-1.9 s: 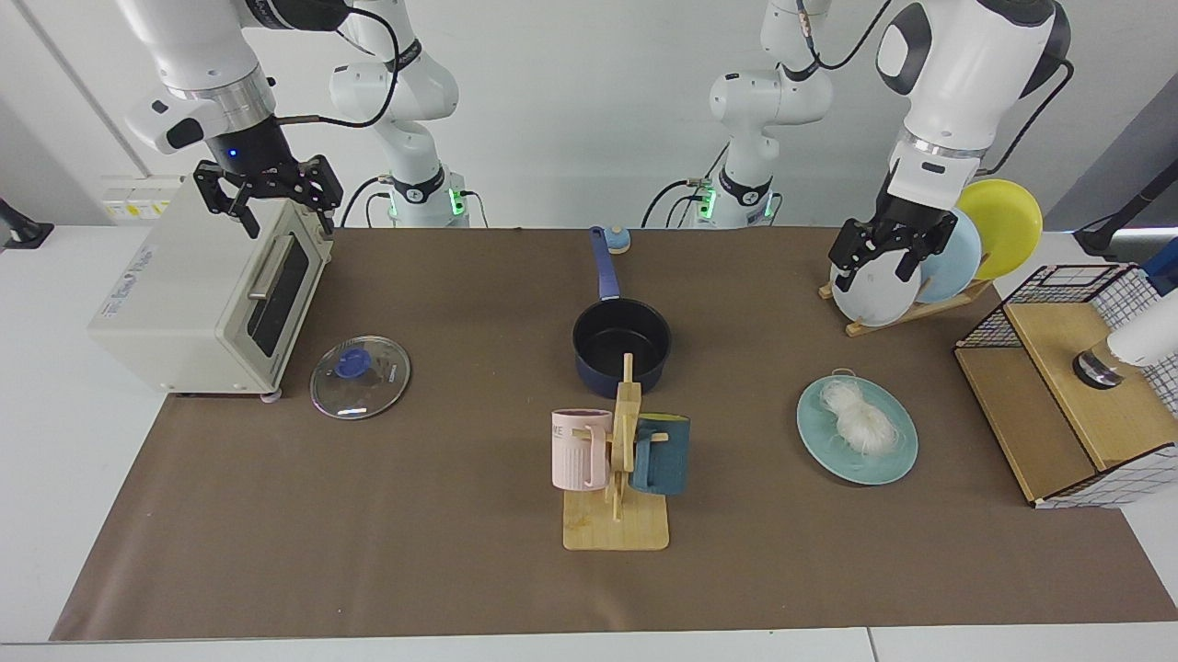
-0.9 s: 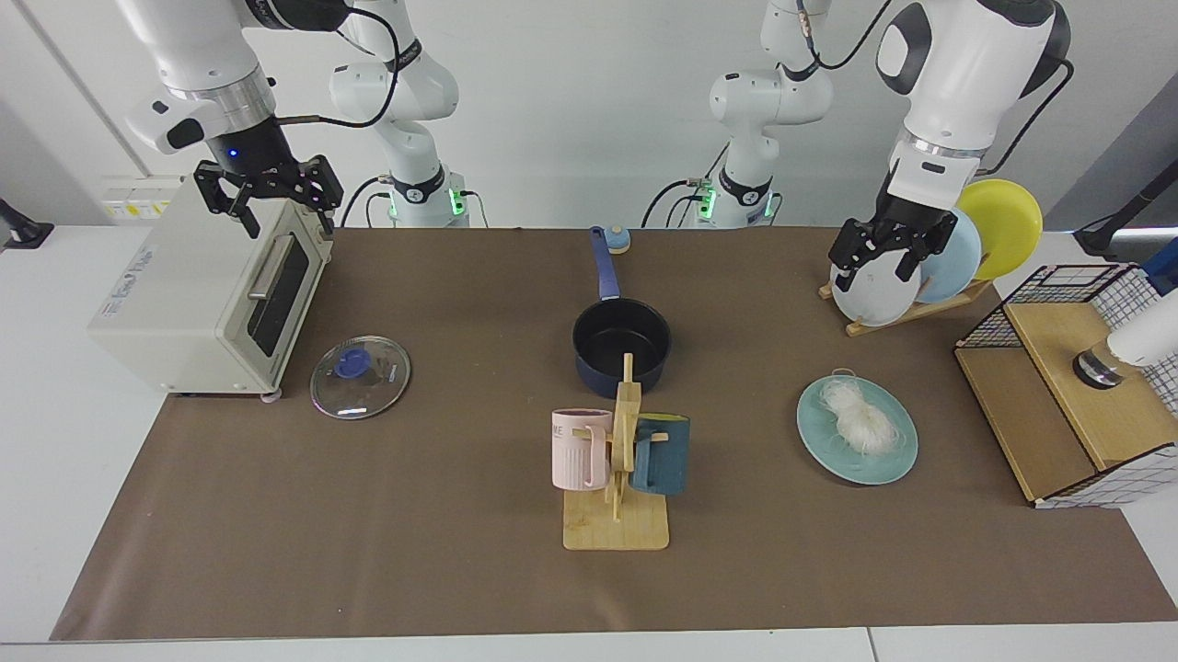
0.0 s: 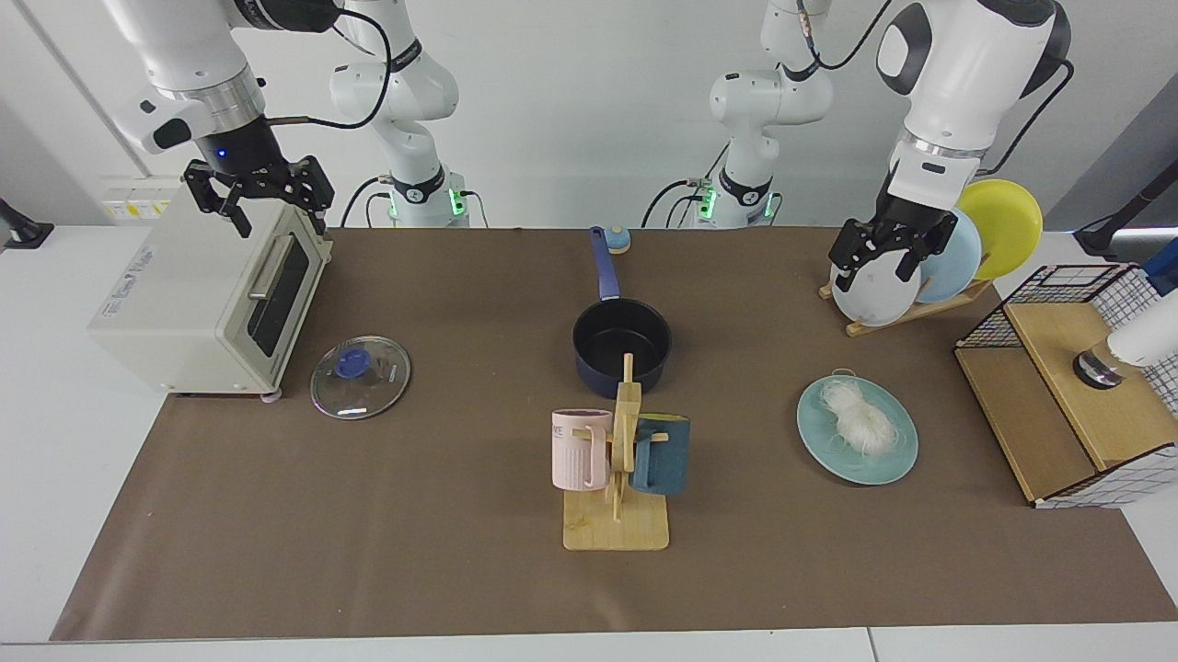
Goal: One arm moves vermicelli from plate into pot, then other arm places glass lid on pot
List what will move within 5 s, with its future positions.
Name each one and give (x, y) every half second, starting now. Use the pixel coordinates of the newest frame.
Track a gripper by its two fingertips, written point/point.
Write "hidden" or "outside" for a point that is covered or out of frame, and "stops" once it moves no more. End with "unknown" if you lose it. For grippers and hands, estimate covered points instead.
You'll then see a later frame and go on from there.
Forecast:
glass lid with blue knob: (359, 377) (359, 377) (359, 377) (359, 377) (359, 377) (359, 377) (359, 377) (353, 377) (337, 374) (325, 358) (336, 331)
robot's left gripper: (843, 289)/(899, 279) (843, 289)/(899, 279) (843, 289)/(899, 279) (837, 285)/(893, 276) (921, 284)/(967, 266) (932, 347)/(969, 325) (894, 394)/(927, 371) (873, 431)/(906, 406) (879, 453)/(908, 426) (853, 458)/(883, 431) (862, 450)/(880, 434)
robot's right gripper: (253, 235)/(321, 233) (247, 235)/(316, 233) (258, 279)/(325, 277) (302, 348)/(362, 348) (322, 366)/(375, 367) (327, 369)/(378, 370) (331, 367)/(380, 368) (344, 371)/(368, 371) (329, 371)/(354, 371) (311, 354)/(339, 354) (329, 321)/(357, 320)

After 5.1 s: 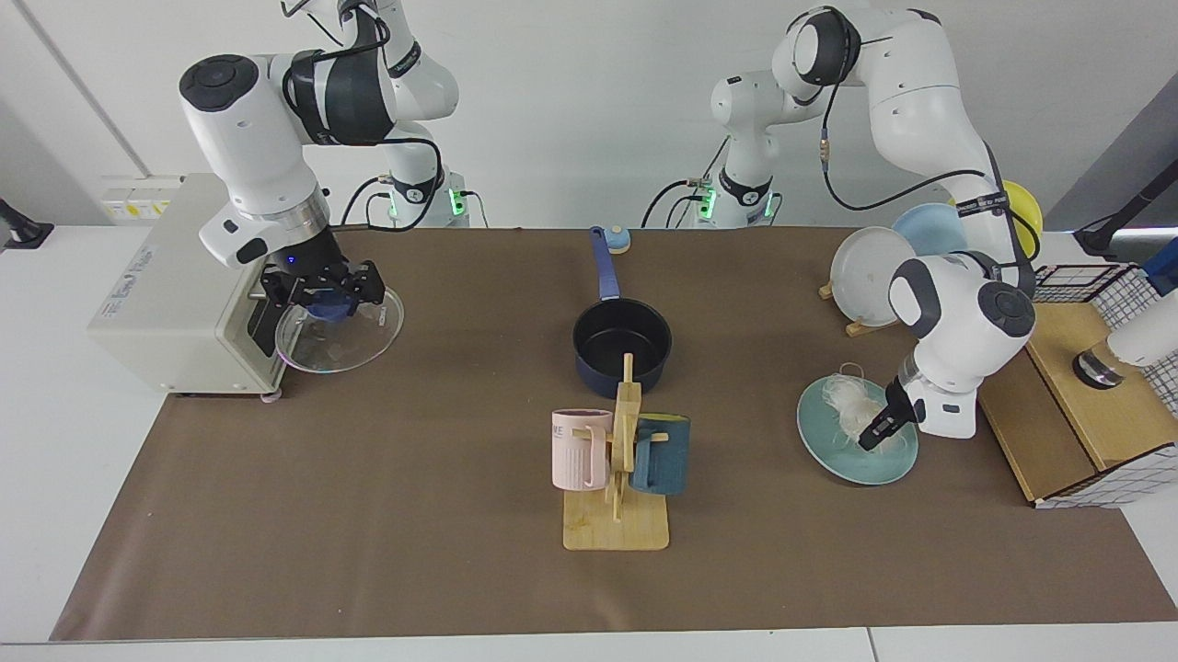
white vermicelli bundle: (858, 410) (833, 385) (702, 334) (624, 332) (613, 342) stops
glass lid with blue knob: (339, 327) (342, 326) (345, 322) (346, 322) (352, 320) (369, 318) (405, 311) (472, 301) (554, 292) (606, 315) (622, 330)
robot's left gripper: (863, 448)/(879, 434) (840, 424)/(855, 413) (696, 361)/(716, 353) (611, 340)/(632, 335) (603, 350)/(622, 346) (607, 352)/(626, 348) (622, 362)/(664, 352) (699, 353)/(744, 335) (788, 305)/(837, 287) (876, 297)/(921, 275) (888, 289)/(937, 270)
robot's right gripper: (329, 321)/(358, 320) (331, 320)/(359, 319) (336, 315)/(364, 314) (335, 315)/(363, 314) (342, 315)/(369, 314) (359, 312)/(386, 311) (396, 304)/(422, 305) (460, 294)/(485, 298) (549, 285)/(572, 292) (608, 307)/(630, 316) (614, 321)/(635, 330)

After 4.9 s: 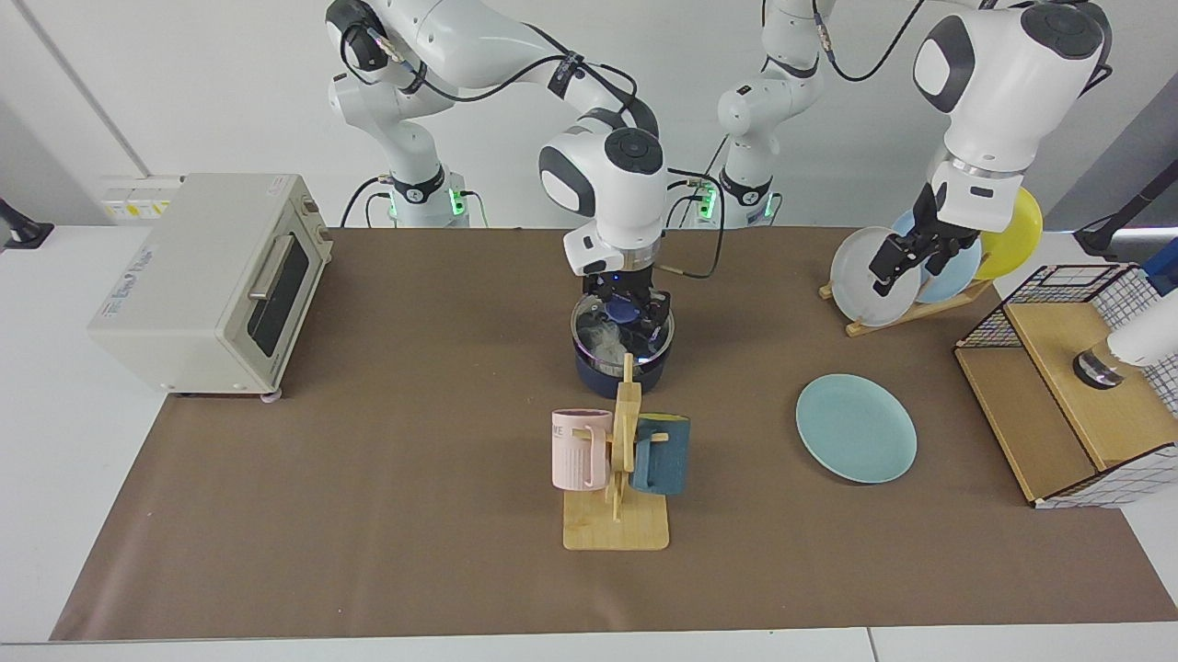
robot's right gripper: (614, 317)/(635, 327) (614, 324)/(634, 334) (614, 324)/(634, 334) (614, 327)/(634, 337) (617, 327)/(636, 337) (616, 329)/(635, 339) (615, 329)/(634, 340) (606, 319)/(648, 341) (603, 311)/(645, 336) (590, 314)/(634, 339) (515, 314)/(564, 338)

